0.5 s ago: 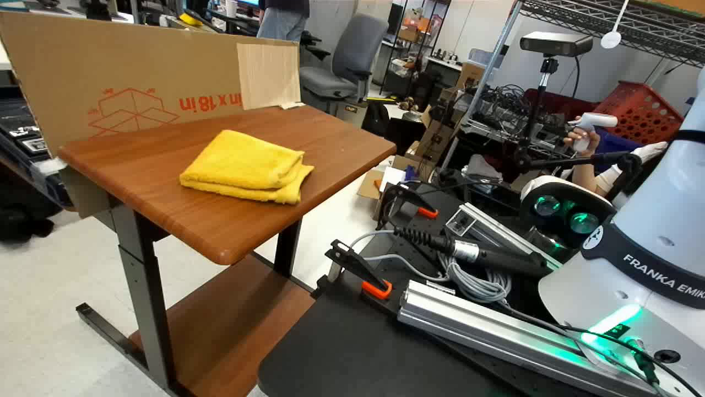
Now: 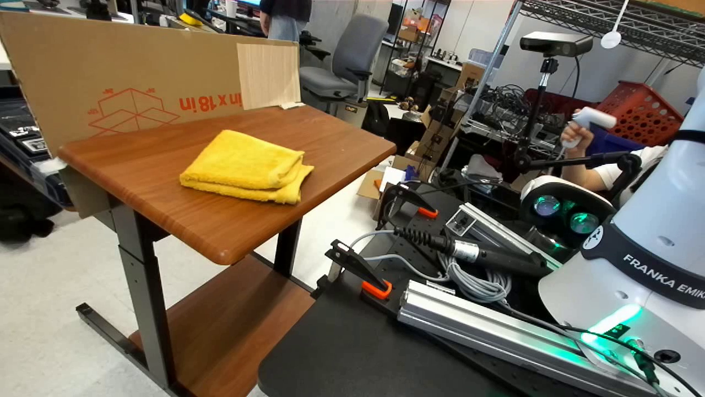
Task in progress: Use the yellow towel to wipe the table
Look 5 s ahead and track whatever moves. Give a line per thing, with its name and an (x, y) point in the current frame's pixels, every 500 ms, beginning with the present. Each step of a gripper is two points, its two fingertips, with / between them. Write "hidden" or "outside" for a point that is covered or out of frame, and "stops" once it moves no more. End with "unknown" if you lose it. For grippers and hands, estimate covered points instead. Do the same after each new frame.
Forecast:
yellow towel: (247, 168) (247, 168) (247, 168) (247, 167) (255, 164) (263, 161) (287, 155) (350, 142) (329, 135) (304, 123) (240, 128)
gripper: outside outside (334, 46)/(273, 16) (322, 65)/(260, 38) (289, 142)/(243, 124) (280, 163)/(238, 144) (320, 155)/(288, 139) (375, 154)/(354, 139) (355, 149)/(337, 133) (330, 138)/(319, 125) (276, 142)/(258, 126)

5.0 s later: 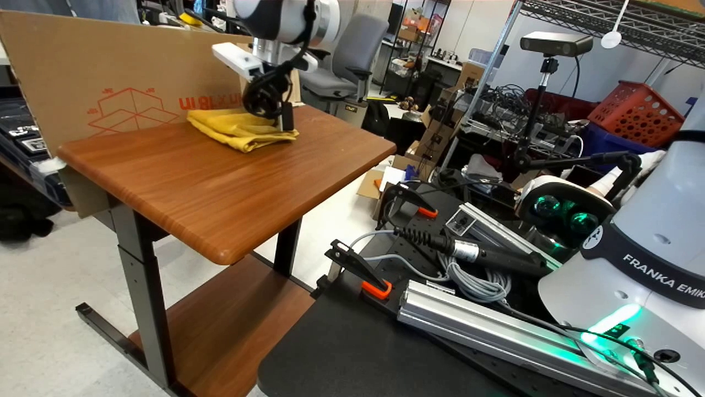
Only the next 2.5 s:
yellow towel: (240, 128) (222, 150) (221, 168) (313, 159) (352, 148) (358, 144)
gripper: (276, 142)/(258, 126) (212, 167)/(176, 148) (267, 171)/(230, 159) (347, 163)/(320, 154) (385, 154)/(366, 145) (349, 119)/(330, 107)

